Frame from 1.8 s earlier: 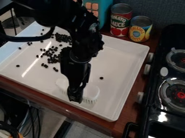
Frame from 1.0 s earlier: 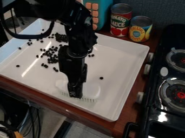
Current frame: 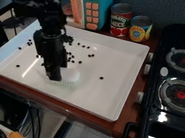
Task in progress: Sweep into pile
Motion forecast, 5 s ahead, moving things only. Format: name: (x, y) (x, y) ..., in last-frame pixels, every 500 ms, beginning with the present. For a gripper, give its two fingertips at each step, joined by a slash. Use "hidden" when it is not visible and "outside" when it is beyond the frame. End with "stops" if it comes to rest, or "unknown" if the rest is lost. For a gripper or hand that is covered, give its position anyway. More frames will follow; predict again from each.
white scrub brush: (59, 76) (50, 72) (51, 65) (56, 56) (61, 46) (61, 36) (52, 29) (25, 41) (7, 61) (7, 66) (10, 65)
black beans: (58, 48) (58, 48) (58, 47) (60, 45) (61, 42) stops
black robot gripper: (55, 80)/(62, 67) (47, 77)/(54, 65) (49, 69)/(55, 58) (54, 59)/(59, 48) (59, 50)/(64, 39) (59, 40)/(63, 29) (49, 33)/(53, 21) (21, 45)/(28, 33) (2, 65)/(11, 53) (2, 69)/(11, 58) (5, 68)/(15, 57)

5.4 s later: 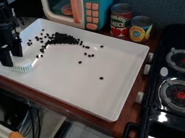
white scrub brush: (13, 63) (24, 56) (37, 49) (45, 42) (47, 38) (49, 26) (72, 45) (95, 70) (98, 75) (101, 79) (100, 70)
black robot gripper: (8, 66)/(18, 56) (20, 59)/(29, 49) (34, 52)/(41, 41) (42, 45)/(49, 35) (44, 41)/(50, 32) (46, 29)/(51, 19) (70, 50)/(72, 39) (95, 76)/(94, 64) (99, 80)/(97, 68) (102, 85)/(100, 72) (103, 75)/(100, 64)

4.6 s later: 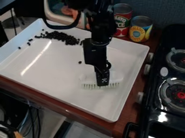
white scrub brush: (101, 80) (100, 68) (96, 56) (90, 51) (85, 47) (74, 44) (60, 40) (56, 38) (58, 37) (53, 43) (42, 50)
black beans: (62, 39) (62, 39) (62, 39) (61, 38) (60, 38) (57, 37) (51, 35) (48, 34) stops
black robot gripper: (103, 86)/(101, 73) (102, 73)/(100, 61) (99, 62)/(95, 51) (93, 56)/(89, 46) (89, 51)/(84, 42) (78, 47)/(73, 38) (63, 42)/(58, 34) (60, 39)/(54, 32) (63, 37)/(56, 31) (56, 47)/(51, 38) (44, 56)/(41, 45)

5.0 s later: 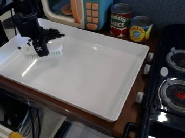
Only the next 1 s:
white scrub brush: (42, 50) (34, 51) (23, 55)
black robot gripper: (44, 56)/(41, 45) (32, 54)/(38, 43) (19, 58)/(27, 48)

